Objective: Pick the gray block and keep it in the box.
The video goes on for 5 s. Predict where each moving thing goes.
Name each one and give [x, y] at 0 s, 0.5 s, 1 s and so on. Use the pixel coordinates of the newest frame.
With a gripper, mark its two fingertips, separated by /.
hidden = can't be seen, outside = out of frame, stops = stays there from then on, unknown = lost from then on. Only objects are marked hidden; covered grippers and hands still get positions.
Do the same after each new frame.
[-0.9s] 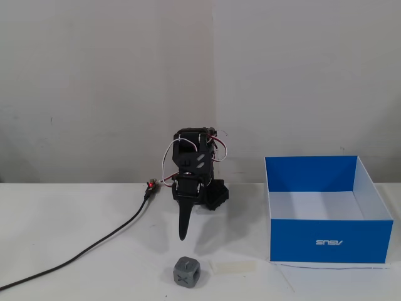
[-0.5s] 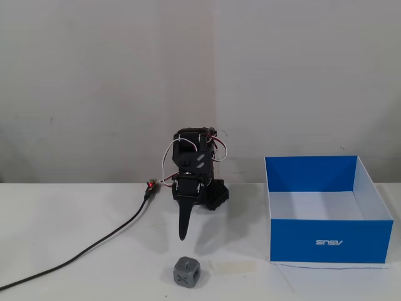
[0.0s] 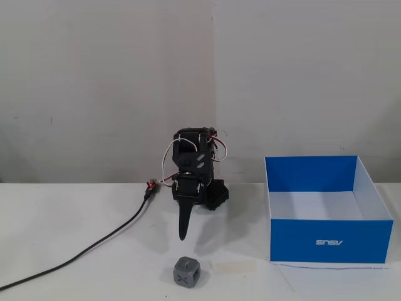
gray block: [187, 272] [187, 272] [187, 272] [187, 272] [187, 272] [187, 272] [187, 272] [187, 272] [187, 272] [189, 269] [198, 255]
gripper: [185, 240]/[185, 240] [185, 240]/[185, 240] [187, 240]/[187, 240] [187, 239]/[187, 239] [187, 231]/[187, 231] [194, 228]/[194, 228] [191, 238]/[190, 239] [193, 254]/[179, 269] [190, 263]/[175, 278] [193, 274]/[180, 289] [193, 274]/[186, 282]

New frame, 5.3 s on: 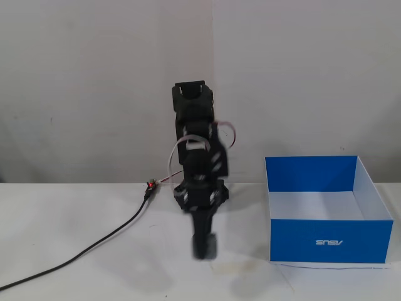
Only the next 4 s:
gray block: [204, 246] [270, 196] [320, 190] [335, 226] hidden hidden hidden hidden hidden
gripper: [209, 254]/[205, 260] [287, 194]/[295, 194] [313, 179]/[326, 178] [314, 183]/[335, 180] [254, 204]/[254, 204] [186, 232]/[186, 232] [184, 237]/[184, 237] [185, 242]/[184, 242] [185, 242]/[185, 242]

